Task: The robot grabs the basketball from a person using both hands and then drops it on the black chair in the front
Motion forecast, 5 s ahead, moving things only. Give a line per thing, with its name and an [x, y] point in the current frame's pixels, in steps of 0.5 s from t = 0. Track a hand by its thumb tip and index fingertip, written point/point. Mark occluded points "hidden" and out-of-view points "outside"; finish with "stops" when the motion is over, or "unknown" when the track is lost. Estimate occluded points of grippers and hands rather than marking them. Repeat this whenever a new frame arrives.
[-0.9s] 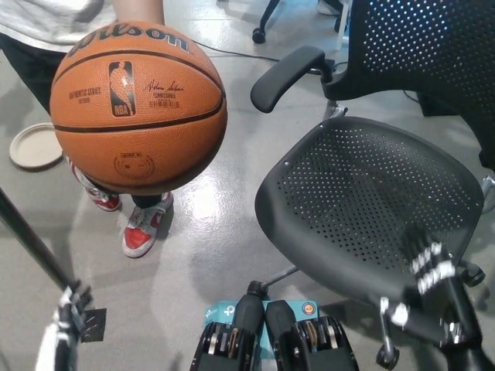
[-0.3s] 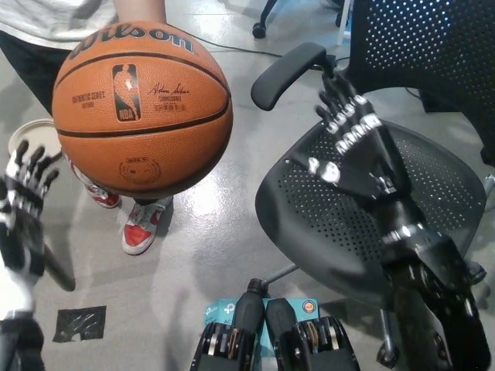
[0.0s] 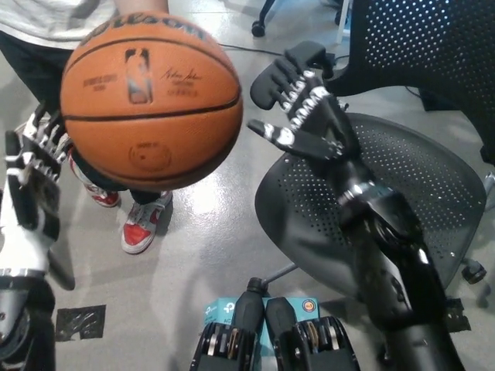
orange basketball: [152, 101] [166, 86] [163, 77] [180, 54] [188, 36] [225, 13] [318, 1] [375, 14] [384, 44] [380, 95] [416, 131]
left robot hand: [12, 134]/[43, 104] [39, 121]/[69, 98] [45, 107]/[73, 91] [92, 53]/[91, 44] [111, 27]/[99, 18] [150, 6]/[132, 3] [241, 0]/[217, 0] [307, 7]/[279, 14] [327, 28]/[300, 44] [324, 46]/[308, 54] [229, 26]/[221, 38]
right robot hand: [250, 124]/[271, 90] [237, 87]/[251, 55] [231, 75]/[247, 47] [243, 57]/[262, 35] [253, 38]/[273, 22] [293, 12]/[317, 7] [390, 0]/[419, 0] [437, 6]/[471, 2] [435, 26]/[470, 22] [439, 56]/[478, 51] outside
human hand: outside outside outside outside outside [117, 100]/[161, 124] [81, 79]/[96, 100] [40, 46]/[41, 68] [22, 27]/[29, 53] outside outside

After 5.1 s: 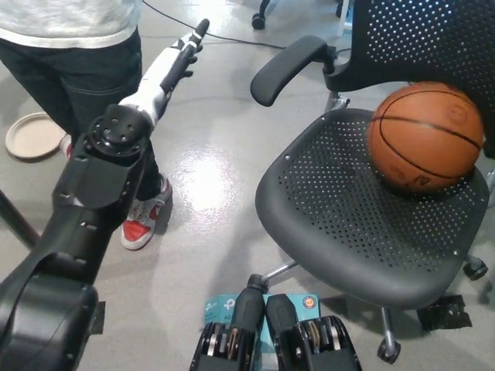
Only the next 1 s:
orange basketball: [425, 137] [405, 138] [394, 140]
left robot hand: [206, 21]/[199, 36] [167, 48]/[184, 52] [81, 197]/[126, 199]

